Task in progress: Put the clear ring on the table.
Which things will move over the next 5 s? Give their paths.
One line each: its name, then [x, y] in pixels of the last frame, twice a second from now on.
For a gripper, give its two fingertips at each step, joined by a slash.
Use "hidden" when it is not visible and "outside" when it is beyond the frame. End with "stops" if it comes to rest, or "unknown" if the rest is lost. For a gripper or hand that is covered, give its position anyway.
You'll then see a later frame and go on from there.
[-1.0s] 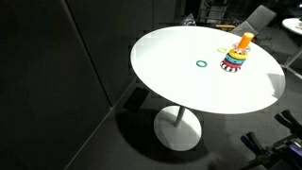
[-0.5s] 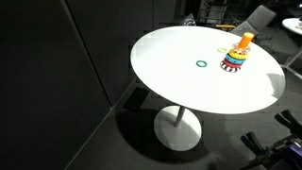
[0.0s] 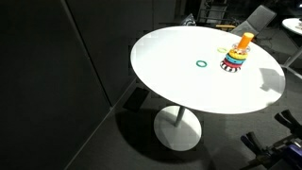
clear ring with beads: [241, 48] [241, 48] [241, 48] [241, 48] [241, 48] [241, 48] [241, 48] [241, 48] [240, 47] [242, 43] [246, 33]
gripper: outside [300, 24]/[286, 31] [276, 32]/[262, 37] [275, 32]/[261, 37] [271, 35]/[256, 39] [261, 44]/[247, 47] [256, 47]/[242, 49] [250, 48]/[236, 50] [246, 49]/[234, 51] [246, 46]/[234, 48] [251, 36]/[238, 38]

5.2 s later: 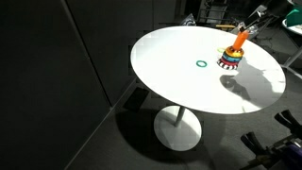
clear ring with beads: [248, 29] [261, 20] [275, 26] [274, 44] [270, 56] [266, 68] [268, 74] stops
gripper: [254, 30]/[240, 32] [266, 21]/[251, 23] [281, 28]/[265, 30] [282, 45]/[266, 47] [278, 60]/[263, 61] [276, 68]/[262, 71] [276, 73]/[262, 76] [277, 73]/[264, 78] [279, 70]/[266, 75] [286, 67]/[274, 71] [299, 54]/[288, 58]

